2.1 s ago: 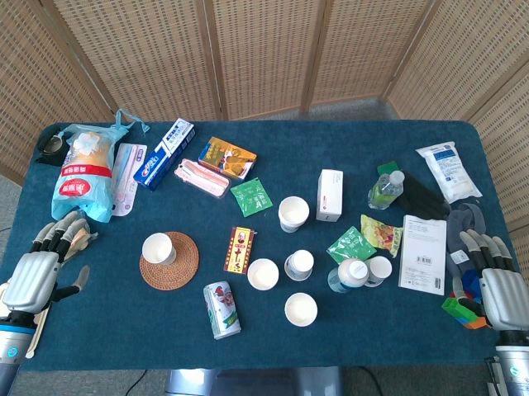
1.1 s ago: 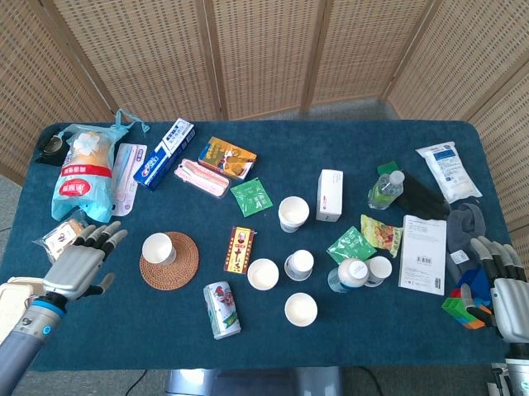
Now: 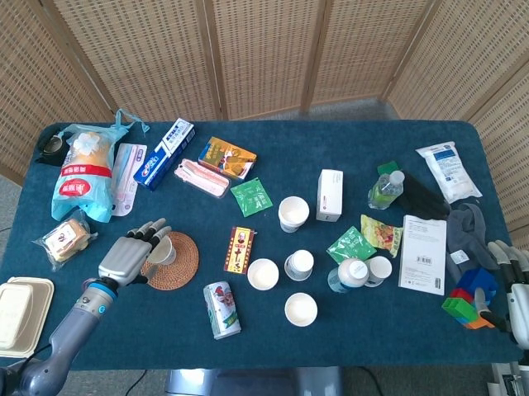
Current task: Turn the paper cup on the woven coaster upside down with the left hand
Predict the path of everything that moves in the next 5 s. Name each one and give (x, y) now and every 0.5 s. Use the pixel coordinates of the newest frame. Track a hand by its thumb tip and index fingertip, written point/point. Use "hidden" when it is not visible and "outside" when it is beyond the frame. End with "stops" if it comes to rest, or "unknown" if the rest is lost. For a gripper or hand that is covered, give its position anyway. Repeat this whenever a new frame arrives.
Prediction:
left robot hand: (156, 267)/(169, 229) (161, 263)/(174, 233) (157, 254)/(173, 227) (156, 256)/(167, 236) (159, 262)/(169, 238) (171, 264)/(184, 241) (169, 264)/(184, 236) (156, 266)/(174, 229) (138, 270)/(155, 230) (136, 273)/(150, 232) (145, 271)/(159, 233)

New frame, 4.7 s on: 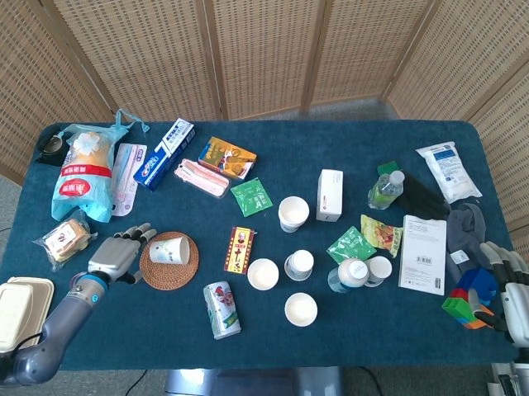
white paper cup: (169, 251) (169, 251) (169, 250) (166, 244) (155, 237) (140, 237) (149, 245) (157, 251) (162, 254) stops
left robot hand: (141, 272)/(155, 232) (148, 270)/(161, 234) (153, 266)/(164, 236) (150, 257)/(160, 231) (138, 249)/(150, 223) (128, 246)/(139, 222) (140, 252)/(153, 232) (148, 258)/(162, 236) (146, 257)/(162, 227) (131, 251)/(152, 213) (100, 247)/(113, 205)

